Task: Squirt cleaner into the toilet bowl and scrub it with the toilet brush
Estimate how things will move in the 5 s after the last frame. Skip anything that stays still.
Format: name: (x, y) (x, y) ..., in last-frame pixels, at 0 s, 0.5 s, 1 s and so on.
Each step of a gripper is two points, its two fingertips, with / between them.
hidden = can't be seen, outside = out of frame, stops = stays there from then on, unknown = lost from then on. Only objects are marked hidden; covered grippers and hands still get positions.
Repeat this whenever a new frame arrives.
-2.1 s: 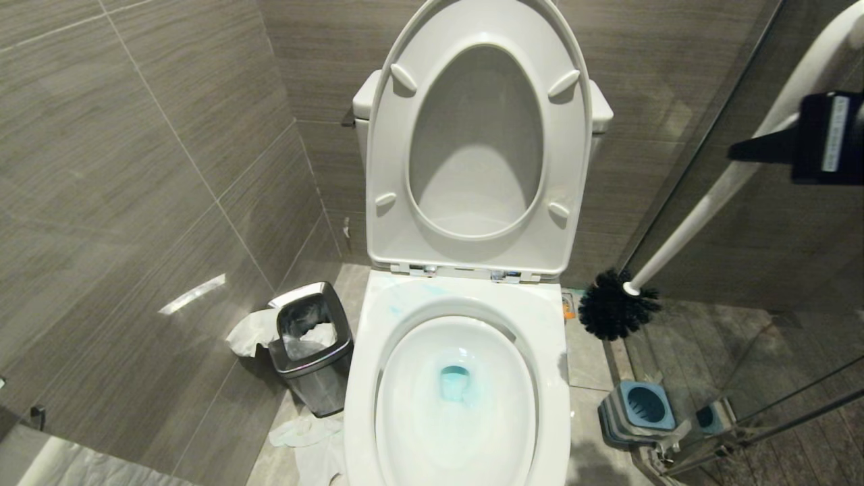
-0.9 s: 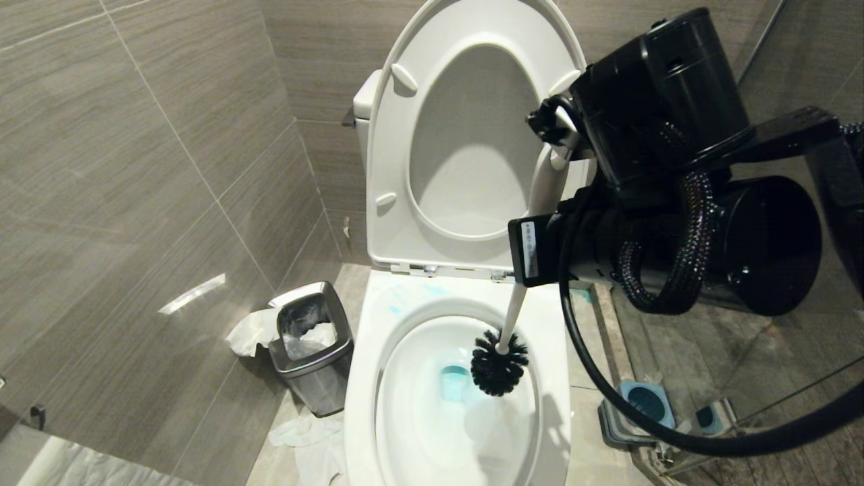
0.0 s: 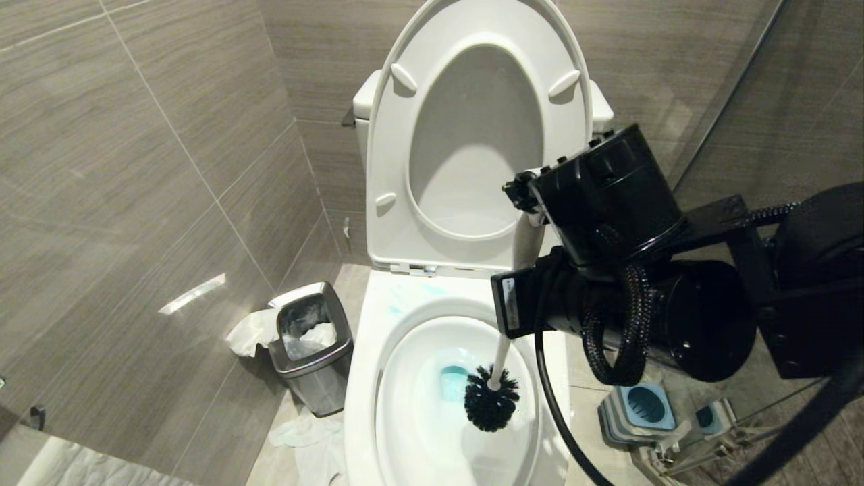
toilet brush with white handle and black bristles: (510, 321) (488, 333) (468, 339) (464, 339) (485, 318) (487, 320) (466, 351) (505, 341) (513, 354) (489, 368) (473, 361)
robot's right gripper: (510, 284)/(521, 282) (485, 288)/(495, 287) (465, 294)/(473, 294) (457, 312)/(464, 311) (491, 258)/(500, 257) (487, 281)/(495, 280) (466, 319)/(473, 318) (498, 307)/(508, 305) (505, 316)/(516, 313) (484, 330)/(493, 327) (479, 309)/(487, 308)

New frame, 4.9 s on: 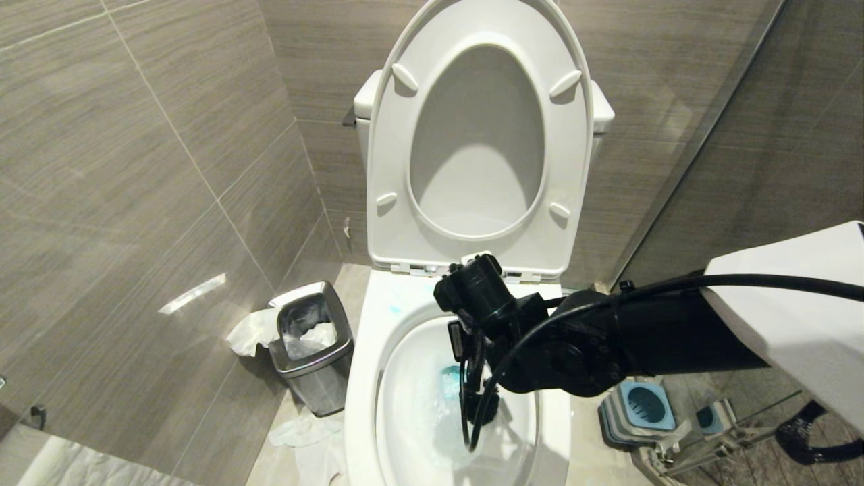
toilet brush with white handle and black bristles: (481, 362) (452, 359) (424, 356) (422, 347) (421, 337) (421, 330) (444, 352) (496, 312) (443, 306) (431, 353) (510, 332)
robot's right gripper: (481, 322)/(489, 320) (453, 288)/(461, 287) (417, 312)/(425, 310) (456, 301)/(464, 300) (450, 272)/(458, 271) (413, 291)/(422, 289) (439, 311)/(449, 309) (496, 274)/(506, 273) (443, 265)/(452, 265) (426, 313)/(436, 310) (505, 295)/(515, 293)

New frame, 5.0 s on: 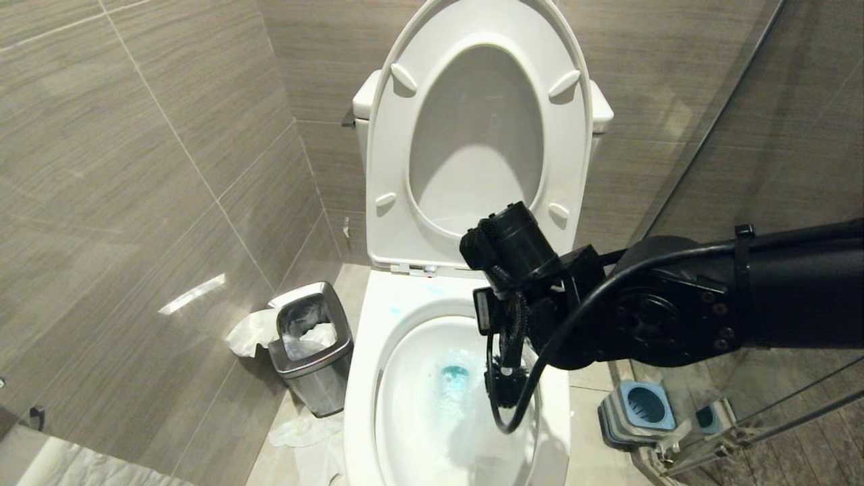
toilet brush with white handle and black bristles: (510, 332) (444, 317) (443, 369) (434, 340) (425, 321) (478, 332) (497, 308) (428, 331) (466, 426) (509, 388) (473, 360)
robot's right gripper: (505, 295)/(515, 293) (438, 282)/(447, 281) (433, 324)/(443, 322) (493, 284)/(503, 282) (422, 282)/(431, 281) (480, 308)/(490, 307) (517, 265)/(527, 265) (424, 293)/(434, 291) (454, 378)/(466, 373) (510, 354)/(522, 350) (460, 305)/(470, 302)

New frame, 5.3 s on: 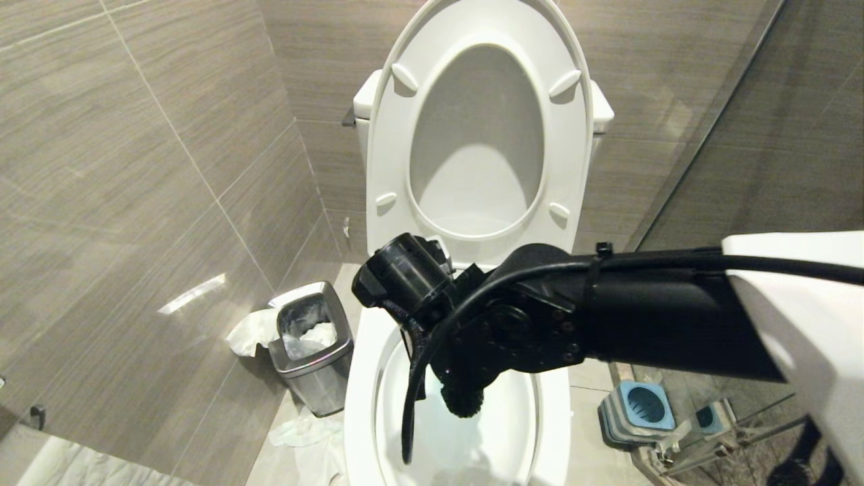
toilet brush with white handle and black bristles: (444, 348) (443, 332) (443, 316) (442, 332) (441, 347) (438, 347) (434, 336) (431, 325) (461, 356) (480, 361) (447, 352)
robot's right gripper: (446, 321)/(455, 318) (438, 347)/(445, 345) (450, 298)/(459, 296) (463, 284)/(472, 283) (455, 329)/(463, 328) (458, 319)/(467, 318) (478, 305)/(488, 304) (440, 304)/(449, 302) (454, 356)/(464, 354) (502, 332)/(512, 332) (439, 335)/(450, 334)

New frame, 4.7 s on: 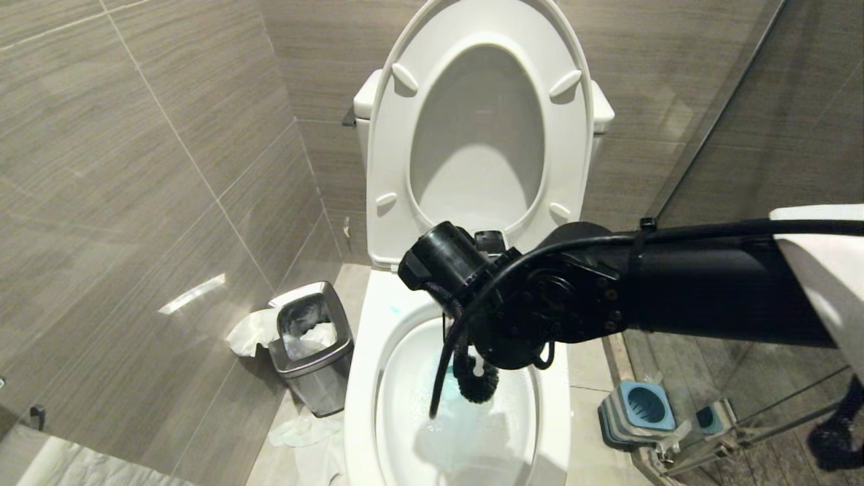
toilet brush with white handle and black bristles: (467, 336) (430, 367) (529, 299) (637, 224) (718, 240) (703, 283) (657, 315) (658, 354) (675, 362) (683, 371) (679, 377)
robot's right gripper: (483, 316)/(492, 316) (444, 344)/(455, 342) (504, 295)/(517, 295) (646, 203)/(658, 207) (747, 209)/(761, 214) (720, 256)/(731, 259) (675, 294)/(684, 297) (681, 337)/(690, 341) (701, 344)/(710, 348) (716, 352)/(725, 356) (704, 362)/(712, 365)

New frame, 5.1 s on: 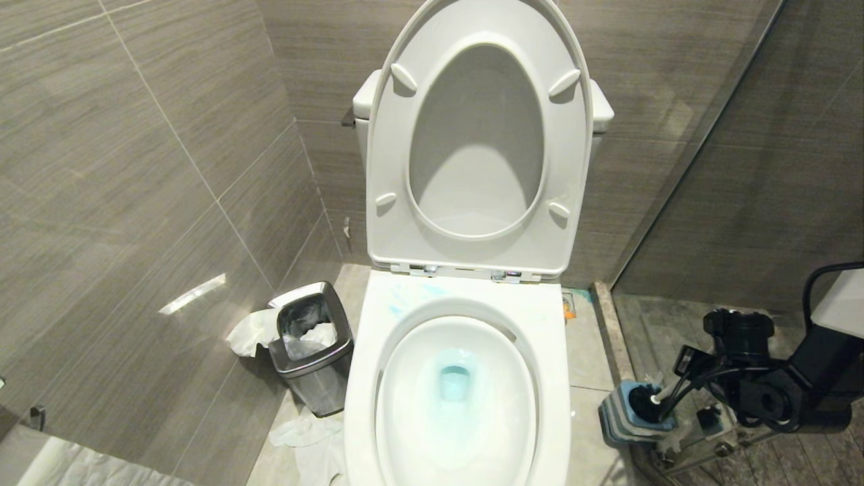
robot's right gripper: (700, 364)/(708, 368) (691, 370)/(699, 373) (688, 372)/(702, 376) (676, 365)/(721, 378) (676, 376)/(735, 386) (682, 308)/(746, 309) (708, 235)/(780, 234) (747, 222)/(826, 219) (788, 233)/outside (824, 255)/outside outside

